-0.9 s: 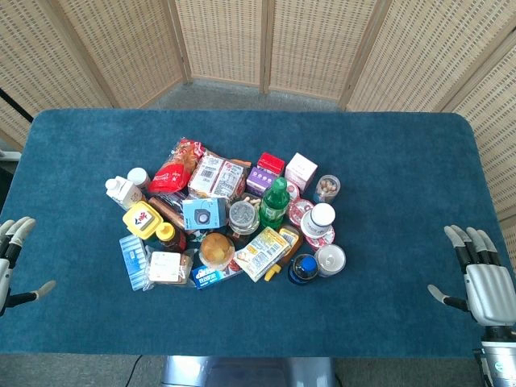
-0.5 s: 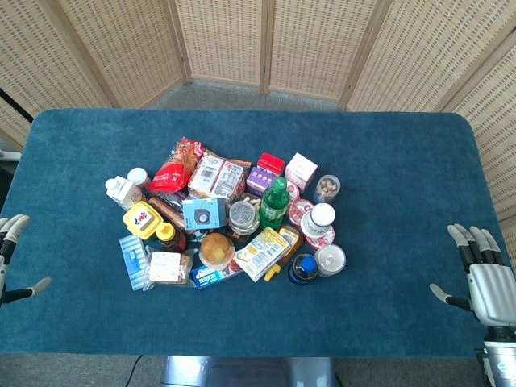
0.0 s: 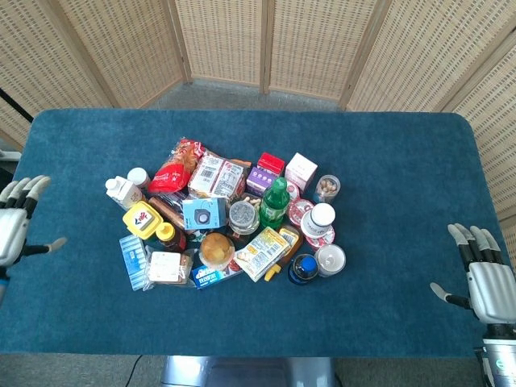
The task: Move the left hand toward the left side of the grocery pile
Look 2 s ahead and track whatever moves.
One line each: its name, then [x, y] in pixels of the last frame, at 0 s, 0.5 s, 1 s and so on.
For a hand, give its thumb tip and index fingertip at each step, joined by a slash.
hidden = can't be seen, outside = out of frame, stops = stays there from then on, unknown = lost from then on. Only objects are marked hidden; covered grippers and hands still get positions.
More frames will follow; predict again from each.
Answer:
left robot hand: [65, 239]/[49, 178] [102, 212]/[99, 153] [117, 209]/[121, 165] [123, 203]/[129, 169] [119, 198]/[123, 165]
right robot hand: [431, 284]/[449, 226] [435, 283]/[455, 224] [440, 280]/[463, 222] [443, 279]/[468, 221] [443, 280]/[468, 221]

